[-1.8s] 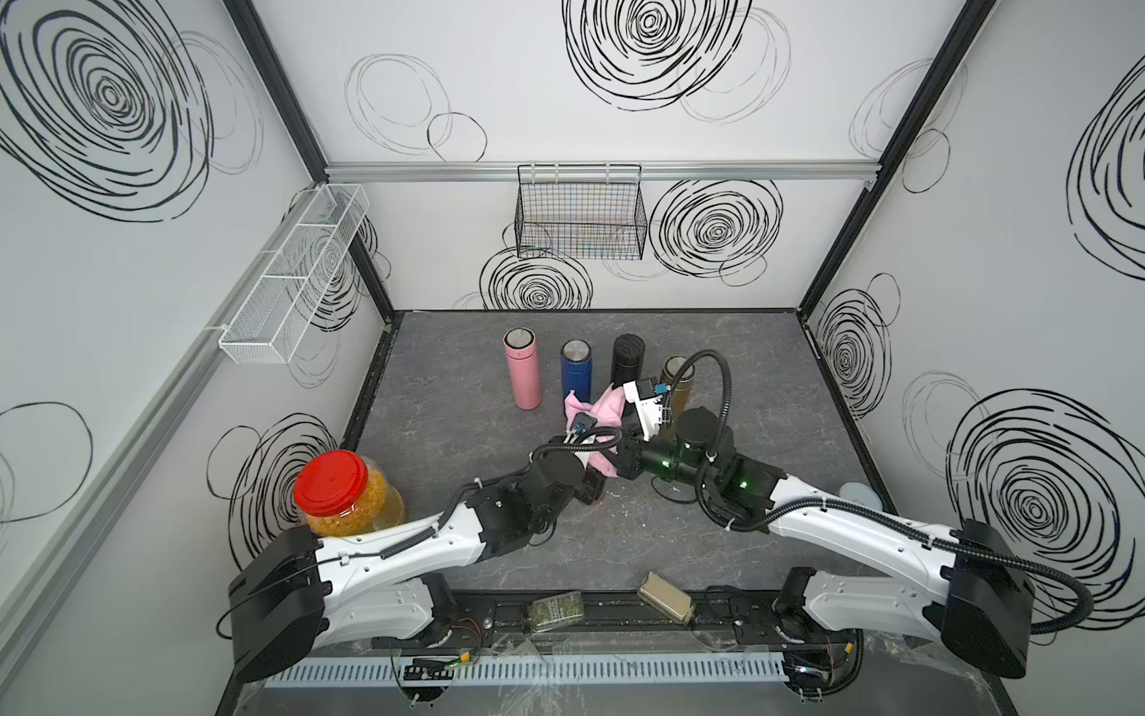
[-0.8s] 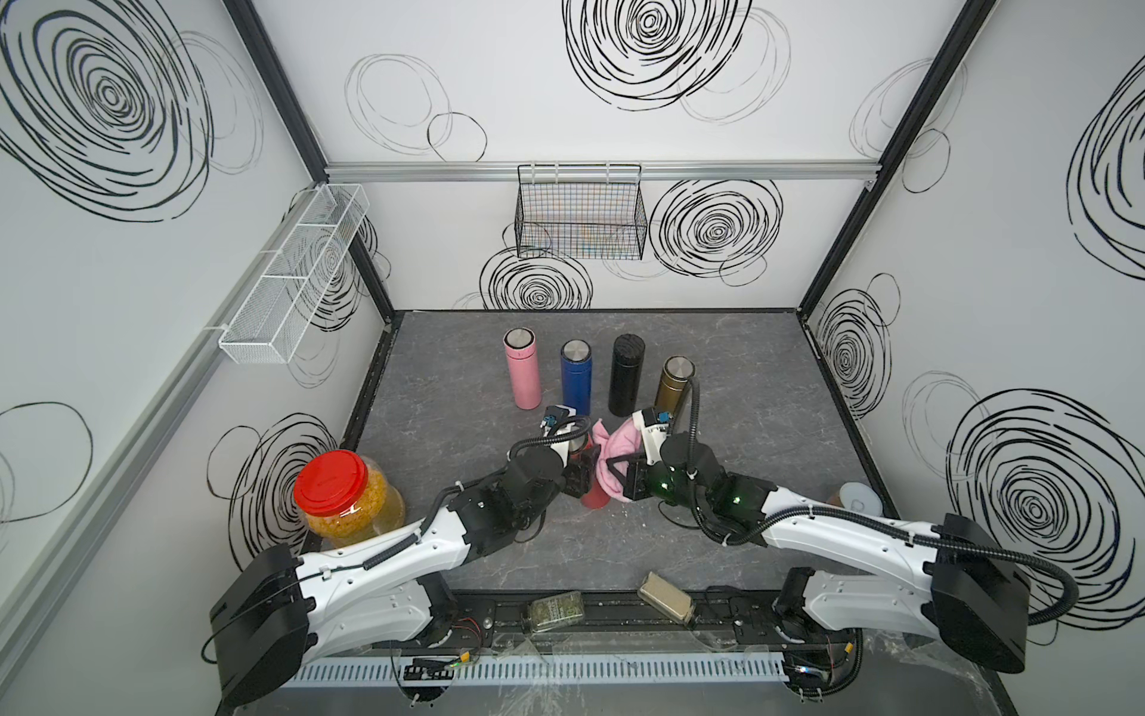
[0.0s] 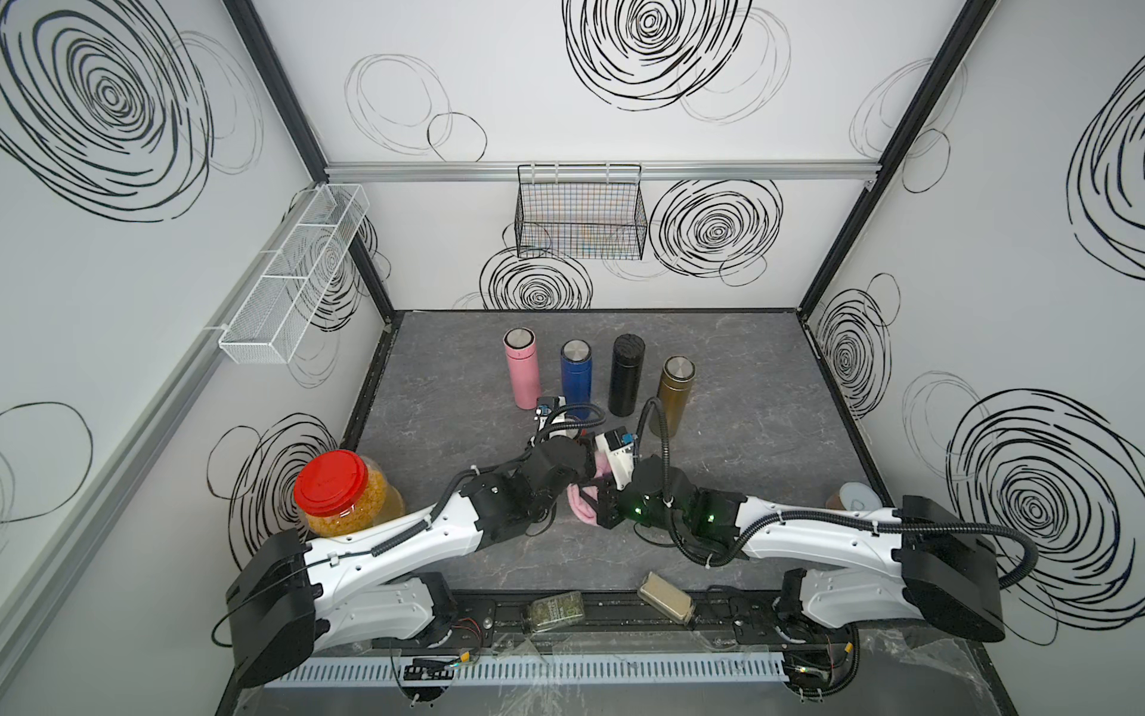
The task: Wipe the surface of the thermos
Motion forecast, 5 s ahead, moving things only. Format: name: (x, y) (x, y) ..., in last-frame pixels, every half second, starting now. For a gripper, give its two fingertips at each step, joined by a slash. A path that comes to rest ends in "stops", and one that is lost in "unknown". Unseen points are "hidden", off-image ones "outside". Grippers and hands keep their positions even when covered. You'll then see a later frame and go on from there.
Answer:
pink cloth: (592, 489) (608, 496) (601, 489) (635, 473) (647, 461) (651, 462) (652, 483) (643, 495) (622, 497) (617, 505) (611, 512)
red thermos: (583, 469) (587, 465) (587, 465) (605, 478) (621, 496) (632, 510) (629, 505) (621, 492) hidden hidden hidden
robot's left gripper: (560, 436)/(592, 436) (561, 433)/(593, 432) (565, 434)/(597, 431) (596, 447)/(625, 461) (619, 462)/(643, 490) (631, 477)/(651, 509) (631, 473)/(651, 505) (588, 440)/(620, 452) (575, 441)/(608, 437) (575, 451)/(606, 443) (577, 452)/(608, 443)
robot's right gripper: (578, 484)/(581, 483) (598, 499)/(600, 498) (590, 484)/(593, 483) (630, 467)/(632, 466) (643, 497)/(645, 497) (632, 474)/(633, 474) (640, 474)/(642, 474) (628, 509)/(631, 508) (601, 489)/(603, 488) (597, 487)/(600, 485) (623, 498)/(626, 497)

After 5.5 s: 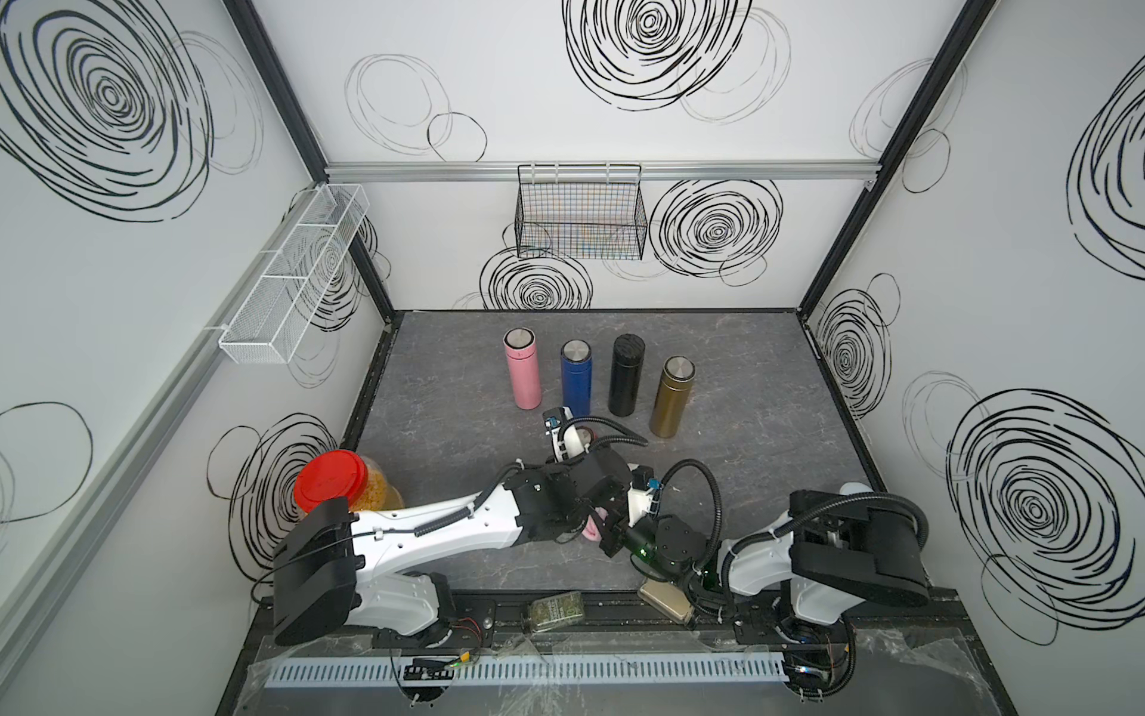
pink cloth: (605, 519) (630, 498) (647, 474) (635, 459) (624, 474) (639, 498) (627, 441) (601, 444) (601, 431) (621, 437) (661, 467)
red thermos: hidden (612, 462) (620, 485) (624, 501) (622, 500) (608, 494) (599, 488) (596, 487) (599, 485) (596, 478) (580, 460)
robot's left gripper: (576, 452)/(607, 442) (581, 437)/(613, 432) (606, 457)/(635, 478) (622, 473)/(644, 503) (622, 476)/(643, 508) (597, 457)/(625, 481) (590, 453)/(619, 474) (586, 449)/(616, 467) (596, 450)/(625, 470) (594, 449)/(623, 468) (538, 424)/(566, 419)
robot's right gripper: (586, 493)/(588, 492) (617, 489)/(619, 488) (629, 483)/(631, 483) (623, 458)/(623, 458) (609, 487)/(611, 487) (621, 500)/(623, 500) (606, 442)/(608, 441) (592, 453)/(593, 452) (594, 434)/(596, 433) (601, 442)/(603, 441) (658, 473)/(659, 473)

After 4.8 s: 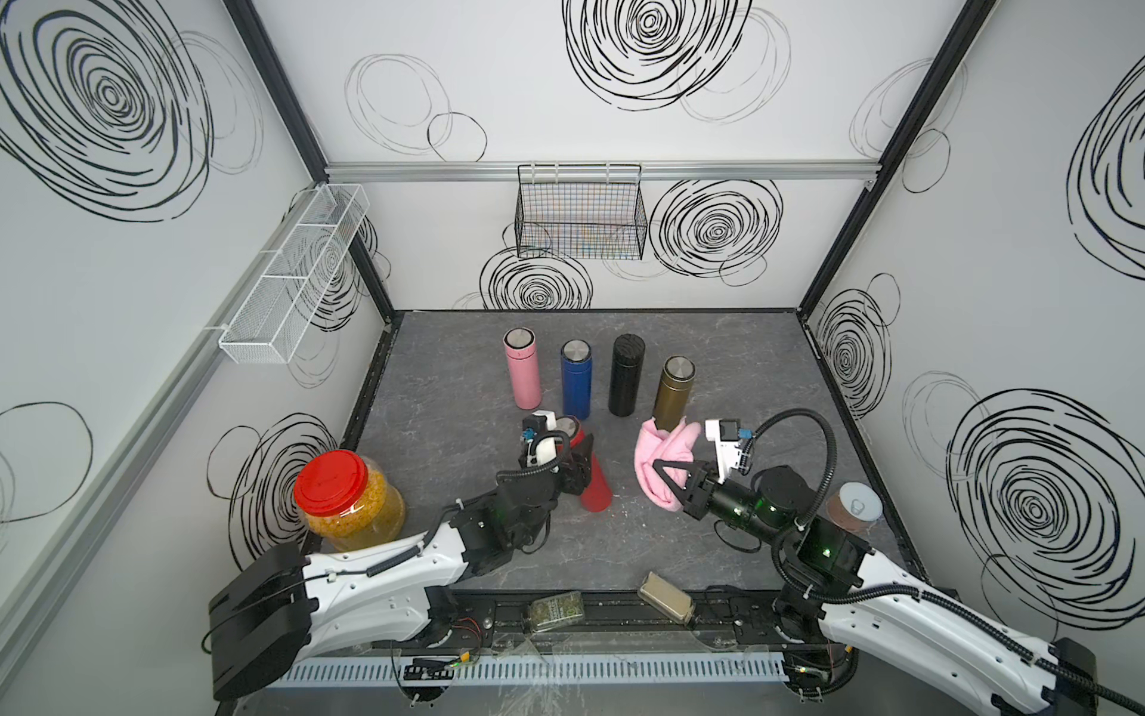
pink cloth: (664, 462) (657, 476) (620, 496) (633, 494) (628, 491) (642, 477) (604, 482) (589, 482) (672, 463) (687, 463) (689, 465)
red thermos: (585, 467) (571, 446) (567, 451) (567, 449) (569, 451) (570, 447) (575, 445) (575, 442) (578, 425) hidden hidden
robot's left gripper: (560, 432)/(591, 436) (528, 421)/(547, 409) (527, 426)/(546, 413) (527, 424)/(545, 412) (528, 424)/(547, 413) (530, 419)/(547, 408) (533, 424)/(552, 413) (536, 423)/(556, 410) (542, 388)/(575, 383) (562, 399)/(595, 401) (544, 395)/(576, 395)
robot's right gripper: (654, 462)/(656, 461) (648, 476)/(650, 476) (604, 495)/(606, 494) (623, 491)/(625, 490) (630, 494)/(632, 494) (624, 480)/(626, 478) (602, 500)/(603, 498) (589, 485)/(592, 483) (670, 464)/(673, 463) (678, 466)/(681, 466) (679, 467)/(682, 467)

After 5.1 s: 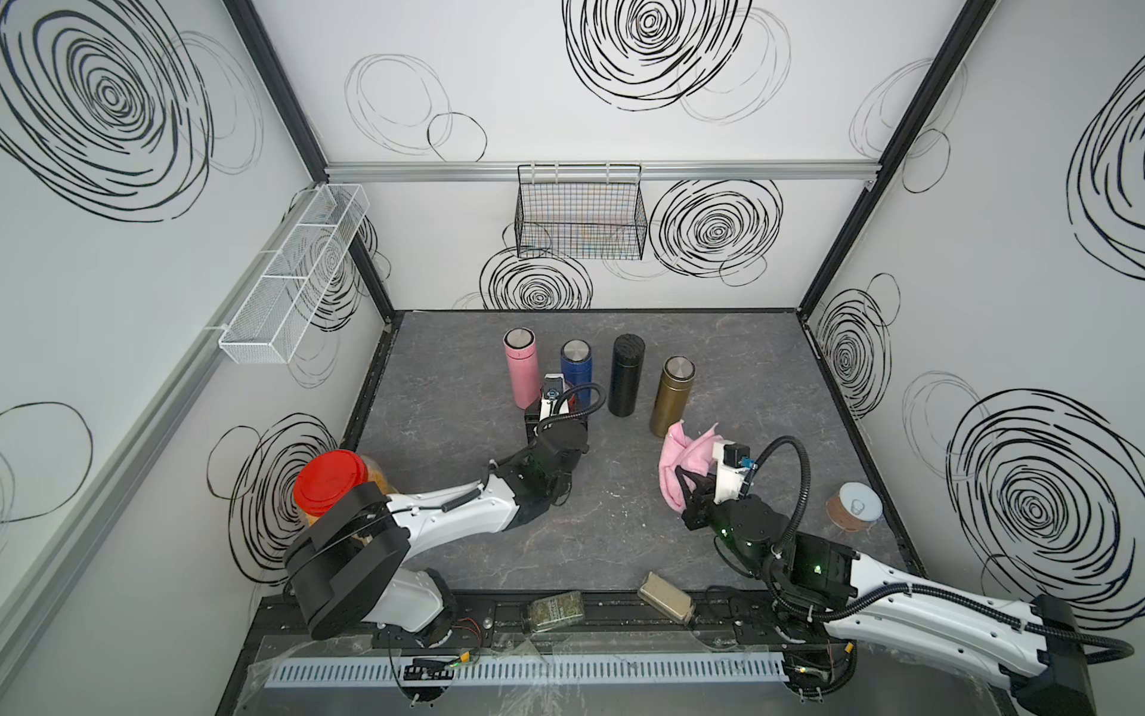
pink cloth: (689, 465) (689, 465) (687, 463) (697, 460) (716, 461) (722, 467) (720, 472) (714, 468) stops
robot's left gripper: (543, 396)/(575, 396) (541, 397)/(584, 396) (538, 394)/(588, 392) (555, 329)/(613, 323) (643, 317)/(698, 326) (672, 332)/(718, 343) (636, 333)/(679, 340) (616, 329)/(657, 333) (617, 331)/(655, 335) (615, 341)/(654, 345) (613, 347)/(650, 350)
robot's right gripper: (680, 468)/(682, 467) (680, 467)/(683, 467) (678, 468)/(681, 467) (692, 454)/(695, 454) (707, 462)/(710, 463) (716, 468)/(719, 469) (712, 472)/(715, 473) (706, 468)/(709, 469) stops

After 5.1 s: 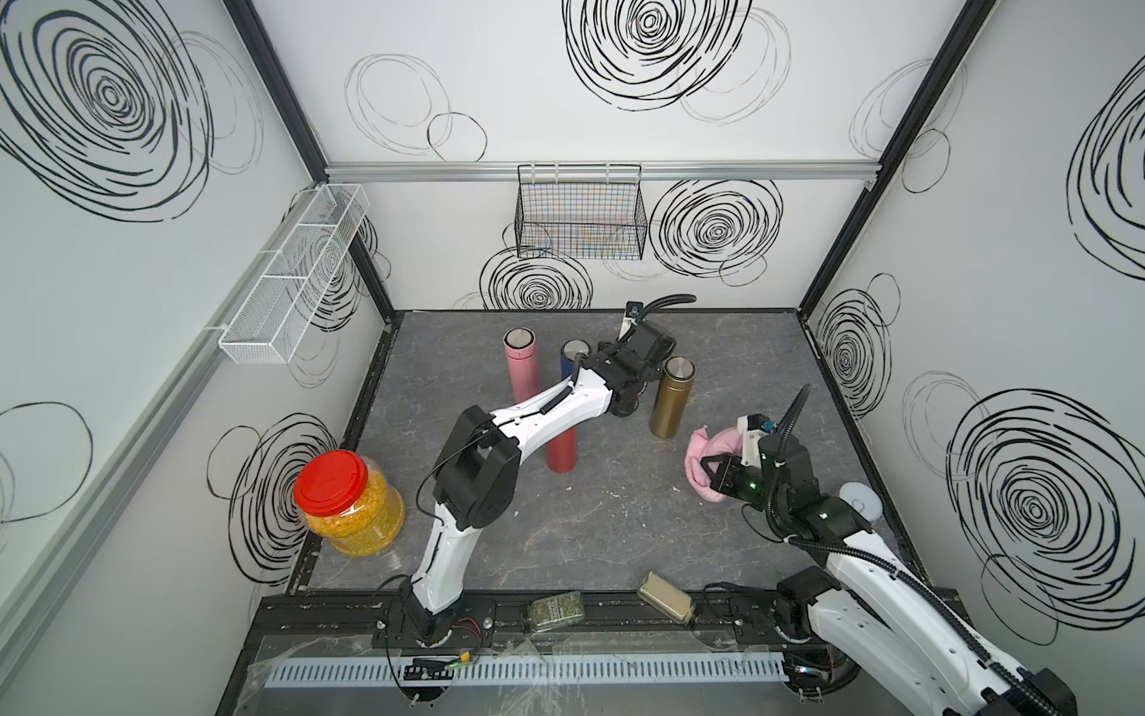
pink cloth: (712, 462) (711, 460) (709, 449) (703, 457) (694, 482) (679, 492) (668, 498) (666, 499) (667, 491) (673, 482) (677, 483)
black thermos: (626, 374) (626, 374) (629, 364) hidden hidden hidden (637, 467) stops
robot's left gripper: (613, 349)/(650, 352) (615, 352)/(644, 355) (619, 335)/(650, 338) (625, 306)/(663, 312) (622, 385)/(664, 402) (621, 433)/(659, 448) (612, 433)/(645, 439) (635, 438)/(667, 440) (638, 441)/(671, 444) (633, 438)/(666, 442) (623, 440)/(655, 456)
robot's right gripper: (704, 461)/(706, 462) (702, 459)/(704, 460) (699, 451)/(702, 452) (705, 435)/(707, 436) (699, 464)/(701, 464) (672, 504)/(674, 504) (640, 488)/(642, 486) (654, 484)/(656, 483) (667, 505)/(669, 504) (649, 485)/(651, 485) (664, 458)/(666, 458)

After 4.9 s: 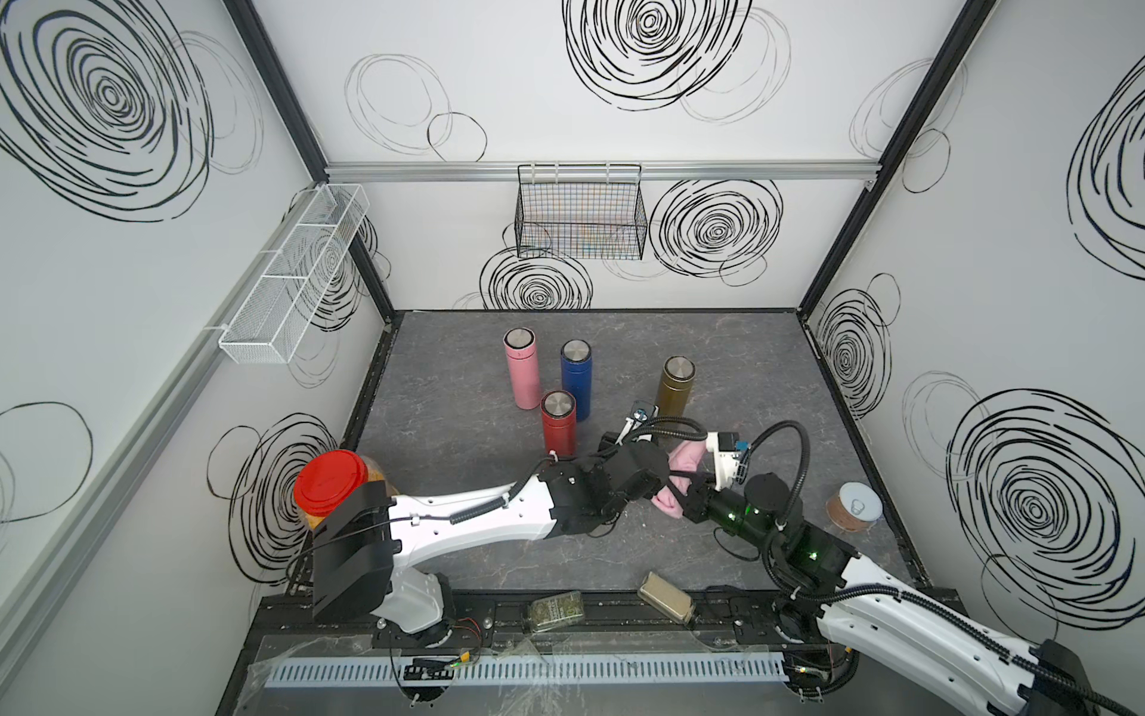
pink cloth: (680, 478) (666, 503) (667, 482) (674, 482) (661, 465) (672, 475) (682, 490) (673, 493) (664, 503) stops
black thermos: (644, 467) (641, 483) (639, 487) (638, 499) (647, 521) (650, 517) (641, 508) (628, 499) (627, 495) (626, 491) (625, 483)
robot's left gripper: (628, 438)/(662, 451) (628, 447)/(657, 468) (634, 451)/(659, 479) (642, 463)/(663, 494) (658, 491)/(675, 528) (663, 486)/(681, 522) (652, 471)/(675, 502) (635, 447)/(664, 466) (628, 442)/(660, 455) (617, 443)/(651, 449) (610, 435)/(644, 432)
robot's right gripper: (663, 474)/(664, 474) (653, 505)/(655, 505) (652, 482)/(653, 482) (657, 472)/(659, 473) (649, 477)/(651, 477) (654, 470)/(656, 470) (663, 501)/(665, 501) (653, 504)/(655, 503) (641, 497)/(643, 495) (640, 509)/(642, 508) (645, 512)/(647, 511)

